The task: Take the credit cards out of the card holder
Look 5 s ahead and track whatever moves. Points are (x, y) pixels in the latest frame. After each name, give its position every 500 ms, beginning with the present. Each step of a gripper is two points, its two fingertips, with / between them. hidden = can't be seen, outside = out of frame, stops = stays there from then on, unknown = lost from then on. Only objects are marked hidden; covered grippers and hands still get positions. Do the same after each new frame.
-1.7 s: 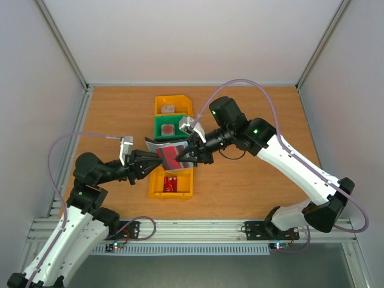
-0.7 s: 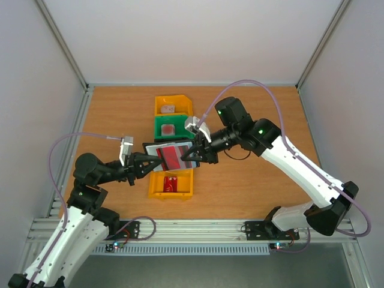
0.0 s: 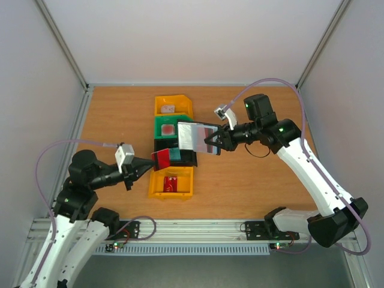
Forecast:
black card holder: (199, 137) (202, 131) (205, 126) (217, 109) (217, 99) (218, 95) (220, 95) (229, 100) (231, 118) (220, 155) (216, 168)
red VIP card: (161, 160) (156, 169) (152, 177) (154, 163) (151, 164) (148, 166) (162, 163) (159, 147) (154, 134) (149, 129) (152, 127)
robot's left gripper: (155, 163)/(155, 163) (146, 186)/(146, 186) (144, 186)/(144, 186) (150, 161)/(150, 161) (146, 162)/(146, 162) (143, 167)/(143, 167) (155, 164)/(155, 164) (150, 154)/(150, 154) (148, 139)/(148, 139) (146, 129)/(146, 129) (148, 128)/(148, 128)
robot's right gripper: (206, 141)/(206, 140) (206, 140)/(206, 139) (209, 132)/(210, 130) (224, 112)/(225, 111) (222, 99)/(223, 99) (224, 97)/(225, 97) (226, 96)/(227, 96) (239, 100)/(240, 101) (239, 116)/(240, 117) (224, 154)/(226, 154) (220, 169)/(222, 169)

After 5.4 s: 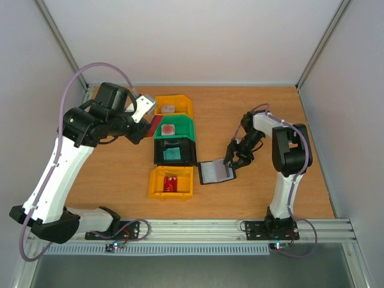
red VIP card: (154, 126) hidden hidden (182, 95) (185, 96) (189, 95) (206, 100) (225, 108) (231, 111) (236, 112) (230, 112)
robot's left gripper: (150, 127)/(150, 127) (153, 120)/(153, 120) (162, 98)/(162, 98) (178, 100)/(178, 100) (181, 104)/(181, 104) (188, 102)/(188, 102) (191, 102)/(192, 113) (175, 137)/(171, 164) (151, 153)/(147, 182) (148, 141)/(149, 168) (154, 134)/(159, 162)
robot's right gripper: (225, 166)/(234, 168) (224, 95)/(239, 97) (177, 89)/(193, 100) (180, 85)/(196, 97) (194, 84)/(203, 93) (190, 93)/(200, 101) (198, 94)/(198, 94) (224, 110)/(224, 110) (231, 107)/(231, 107) (235, 114)/(235, 114) (235, 108)/(235, 108)

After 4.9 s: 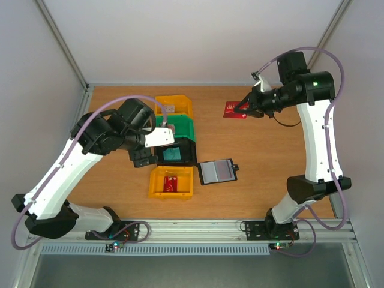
red VIP card: (236, 110) (213, 119) (196, 116) (172, 113) (163, 62) (161, 46) (165, 78) (168, 112) (169, 133) (168, 128) (170, 121)
robot's left gripper: (152, 131)/(156, 159) (166, 139)/(175, 163) (166, 139)/(172, 148) (155, 119)/(161, 133) (141, 74)/(149, 84) (135, 39)/(141, 42) (137, 65)/(145, 84) (151, 102)/(155, 125) (159, 128)/(159, 141) (161, 132)/(161, 133) (162, 126)/(162, 126)
robot's right gripper: (235, 111)/(235, 111) (212, 120)/(212, 120) (196, 133)/(196, 133) (172, 117)/(172, 117) (162, 61)/(162, 61) (160, 48)/(160, 48) (183, 65)/(183, 65) (182, 124)/(182, 124) (174, 134)/(174, 134) (173, 130)/(173, 130) (174, 126)/(174, 94)

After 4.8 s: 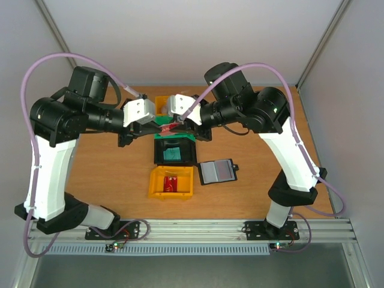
red VIP card: (170, 127) (168, 106) (166, 85) (166, 77) (167, 91) (168, 133) (168, 169) (167, 178) (166, 182) (168, 186) (169, 186)
robot's left gripper: (161, 131)/(161, 131) (156, 94)/(156, 94) (157, 82)/(157, 82) (154, 84)/(155, 84) (125, 103)/(146, 105) (105, 132)/(131, 134) (109, 148)/(133, 149) (111, 148)/(135, 149) stops
robot's right gripper: (172, 130)/(171, 125) (184, 95)/(197, 68) (169, 71)/(175, 64) (170, 72)/(170, 72) (177, 88)/(177, 88) (167, 131)/(167, 131) (166, 168)/(166, 168) (167, 173)/(167, 173) (166, 179)/(166, 179) (169, 183)/(169, 183) (168, 183)/(168, 183)

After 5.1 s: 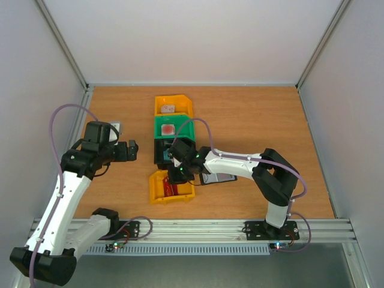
black card holder: (217, 172) (217, 172) (217, 172) (217, 172) (217, 172) (217, 172) (217, 172) (217, 172) (223, 170) (234, 171) (233, 172)
robot's left gripper: (114, 147)/(138, 148) (114, 148)/(137, 148) (113, 140)/(137, 141) (120, 122)/(143, 125) (189, 151)/(200, 163) (199, 147)/(206, 159) (192, 147)/(203, 157) (190, 148)/(201, 158) (196, 150)/(209, 158) (210, 157)/(229, 161) (220, 169)/(239, 172)
robot's right gripper: (169, 183)/(169, 183) (172, 180)/(175, 179) (160, 164)/(164, 161) (216, 125)/(223, 124) (225, 164)/(233, 163) (219, 167)/(227, 166) (231, 164)/(243, 161) (227, 168)/(238, 166) (233, 169)/(239, 168) (247, 172)/(253, 172) (246, 172)/(253, 172)

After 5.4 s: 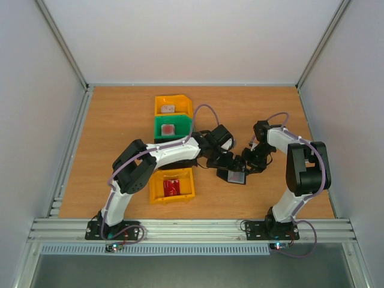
black card holder: (232, 172) (229, 172) (229, 170) (227, 171) (226, 172) (226, 172) (224, 173) stops
robot's left gripper: (224, 167)/(242, 171) (224, 175)/(233, 176) (226, 171)/(226, 171) (223, 171)/(223, 171) (221, 172)/(222, 172) (221, 172)/(221, 172) (218, 174)/(218, 174) stops
robot's right gripper: (239, 170)/(248, 171) (235, 168)/(245, 170) (237, 163)/(247, 165) (230, 164)/(237, 164) (231, 170)/(239, 171) (224, 165)/(228, 166) (229, 165)/(234, 167) (230, 170)/(238, 172) (226, 167)/(231, 168) (221, 163)/(223, 164) (226, 169)/(227, 169)

